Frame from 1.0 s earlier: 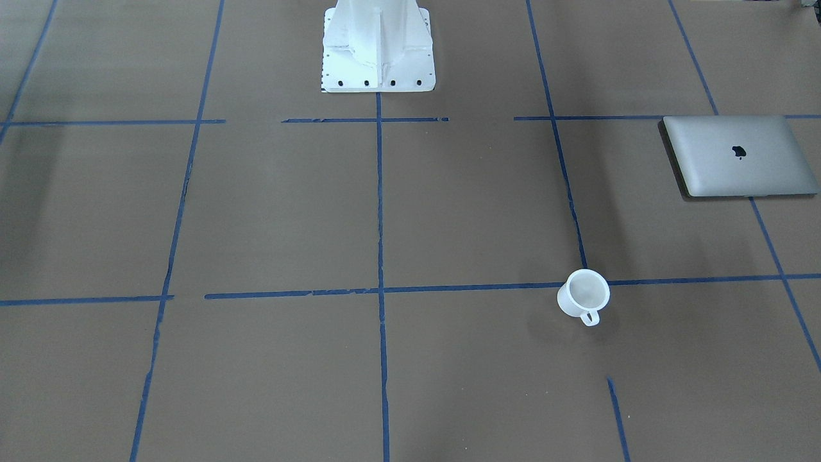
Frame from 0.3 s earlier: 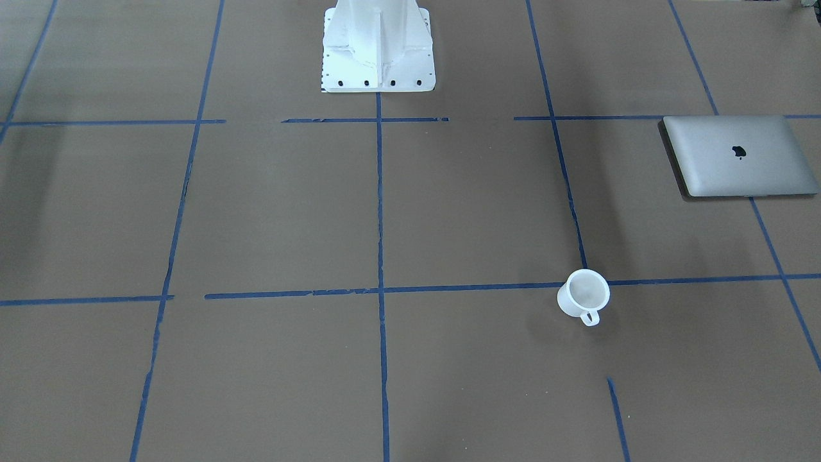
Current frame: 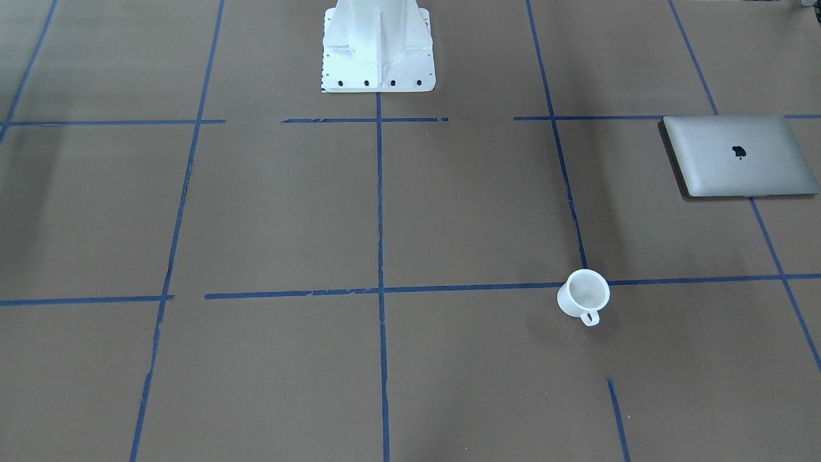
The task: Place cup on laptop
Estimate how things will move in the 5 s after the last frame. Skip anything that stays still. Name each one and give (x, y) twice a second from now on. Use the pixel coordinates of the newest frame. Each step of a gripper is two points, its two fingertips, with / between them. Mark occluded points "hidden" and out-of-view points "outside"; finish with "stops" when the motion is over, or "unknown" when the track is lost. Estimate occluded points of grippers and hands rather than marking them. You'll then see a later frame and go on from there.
white cup: (584, 295) (584, 295) (584, 295) (584, 295) (584, 295) (585, 295) (586, 294) (616, 292) (674, 280) (743, 199) (780, 141)
robot's left gripper: outside outside/(794, 200) (749, 291)/(702, 292) (655, 326)/(609, 335) (615, 329)/(571, 338) (603, 321)/(561, 329) (583, 316)/(570, 319) (615, 330)/(607, 331) (703, 309)/(695, 310) (780, 231)/(771, 231) (789, 165)/(782, 164)

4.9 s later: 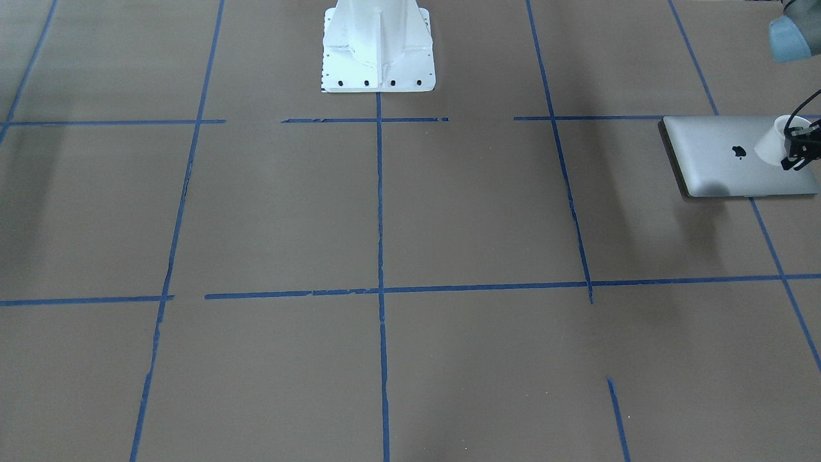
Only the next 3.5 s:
white cup: (781, 141) (770, 139) (760, 138) (754, 138) stops
robot's left gripper: (789, 170)/(782, 170) (788, 160)/(781, 160) (768, 162)/(761, 162) (761, 162)/(746, 162) (772, 158)/(735, 156) (819, 149)/(778, 144) outside outside

